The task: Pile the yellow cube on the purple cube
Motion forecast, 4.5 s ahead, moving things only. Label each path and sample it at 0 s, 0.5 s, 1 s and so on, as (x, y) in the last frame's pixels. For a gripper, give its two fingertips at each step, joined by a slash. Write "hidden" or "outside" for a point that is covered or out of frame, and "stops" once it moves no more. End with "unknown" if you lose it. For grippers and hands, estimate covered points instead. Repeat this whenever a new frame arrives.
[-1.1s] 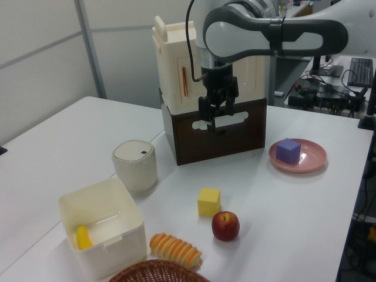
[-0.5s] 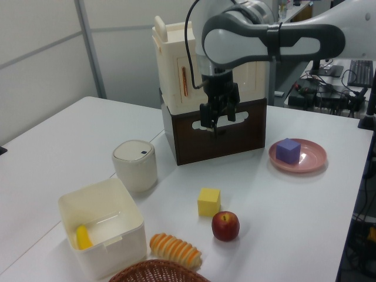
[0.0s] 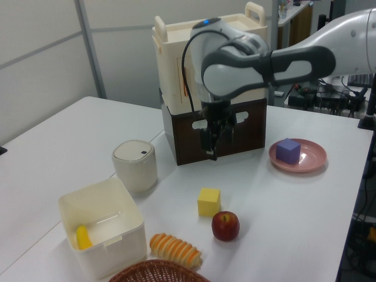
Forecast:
yellow cube: (209, 202) (209, 202) (209, 201) (208, 196) (224, 174) (261, 144) (284, 135) (287, 136) stops
gripper: (229, 142)/(214, 159) (228, 167)/(216, 184) (223, 189)/(212, 207) (217, 197)/(210, 208) (229, 174)/(221, 184) (271, 142)/(263, 151) (300, 132)/(294, 140) (298, 135)/(290, 144) (296, 123)/(286, 137) (270, 116)/(256, 130)

